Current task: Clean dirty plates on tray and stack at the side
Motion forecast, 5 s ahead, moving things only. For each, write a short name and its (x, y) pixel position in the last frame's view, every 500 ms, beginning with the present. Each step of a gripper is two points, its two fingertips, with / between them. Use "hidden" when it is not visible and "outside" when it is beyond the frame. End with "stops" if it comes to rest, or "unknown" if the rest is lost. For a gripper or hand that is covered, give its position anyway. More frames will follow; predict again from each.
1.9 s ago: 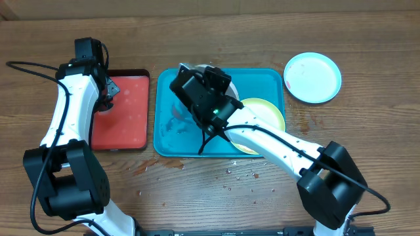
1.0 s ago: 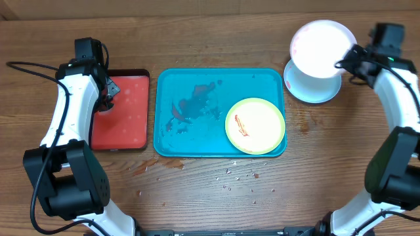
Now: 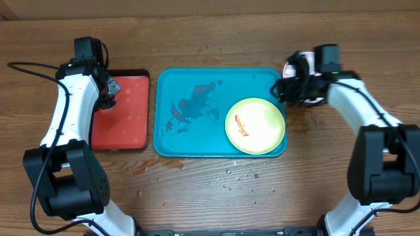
yellow plate: (255, 126) (255, 126) (255, 126) (255, 126) (252, 126) (239, 123) (211, 110) (199, 108) stops
dark green sponge: (106, 102) (106, 102) (106, 102) (106, 102) (106, 102) (111, 98) (138, 84) (179, 77) (181, 78) (189, 86) (198, 103)
left gripper: (102, 102)/(111, 100) (102, 102)/(111, 100) (102, 102)/(111, 100) (102, 102)/(111, 100) (102, 102)/(111, 100) (106, 99)/(115, 96) (132, 86)/(142, 81) (174, 79)/(182, 77) (176, 80)/(184, 77) (184, 87)/(194, 84) (193, 104)/(203, 102)
right gripper: (272, 90)/(280, 98) (270, 100)/(275, 111) (270, 101)/(275, 113) (264, 105)/(270, 118) (263, 111)/(268, 121) (255, 111)/(259, 120) (237, 101)/(239, 110) (223, 101)/(227, 108) stops

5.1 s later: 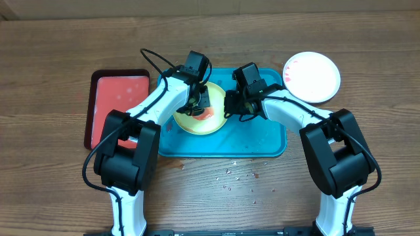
yellow plate: (201, 108) (200, 105) (201, 105) (198, 104) (206, 100) (209, 79) (219, 62) (225, 59) (230, 56) (244, 68) (271, 55)
dark green sponge: (200, 107) (184, 93) (196, 97) (168, 95) (122, 83) (117, 102) (112, 104) stops
left gripper: (195, 108)/(205, 106) (180, 94)/(189, 93) (192, 98)/(202, 96) (164, 95)/(174, 95) (117, 83)/(127, 81) (113, 101)/(123, 98) (104, 102)/(121, 94) stops
right gripper: (225, 103)/(227, 110) (224, 101)/(226, 108) (225, 101)/(227, 108) (223, 100)/(224, 107) (228, 94)/(230, 101) (221, 84)/(226, 88) (234, 68)/(239, 71) (239, 66)/(243, 69) (243, 63)/(247, 66) (251, 70)/(256, 73) (284, 61)/(288, 65)

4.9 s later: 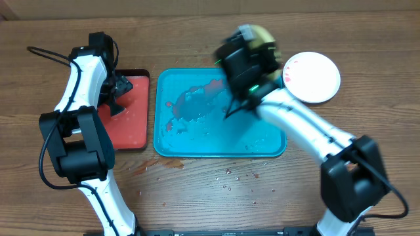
yellow plate: (257, 54) (325, 61) (315, 72) (312, 76) stops
right gripper: (270, 58)/(274, 63) (339, 70)/(343, 74) (336, 76)/(340, 81) (327, 85)/(336, 87) (308, 92)/(314, 104) (285, 108)/(291, 122) (292, 109)/(296, 129) (299, 113)/(307, 138) (300, 122)/(320, 135) (300, 130)/(332, 131) (302, 132)/(336, 130)

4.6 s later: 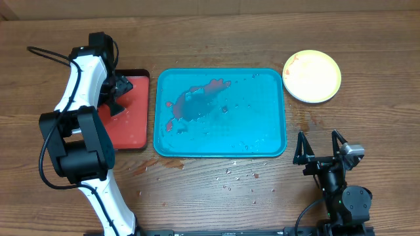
left gripper: (104, 102)/(121, 94) (104, 102)/(121, 94) (104, 102)/(121, 94) (105, 97)/(127, 86) (109, 87)/(143, 81) (110, 100)/(148, 97) (109, 123)/(147, 119) (115, 132)/(153, 133) (114, 137)/(153, 138) stops

